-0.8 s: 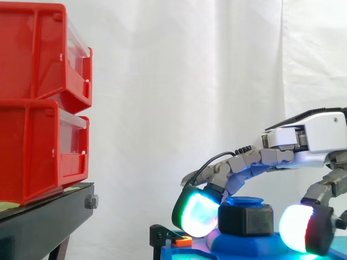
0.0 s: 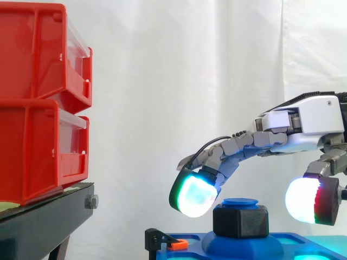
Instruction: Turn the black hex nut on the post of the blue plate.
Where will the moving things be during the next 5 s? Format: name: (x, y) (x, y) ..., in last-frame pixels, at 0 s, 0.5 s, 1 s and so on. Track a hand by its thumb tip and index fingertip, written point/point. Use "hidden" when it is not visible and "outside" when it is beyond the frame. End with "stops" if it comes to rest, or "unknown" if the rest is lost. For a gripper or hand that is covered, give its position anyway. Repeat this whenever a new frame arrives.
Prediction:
robot hand with glowing fingertips: (289, 199)/(190, 211) (288, 175)/(194, 192) (293, 150)/(202, 172) (290, 130)/(214, 158) (310, 87)/(239, 125) (340, 66)/(272, 122) (346, 67)/(296, 117) (346, 68)/(311, 105) (346, 72)/(321, 98) stops

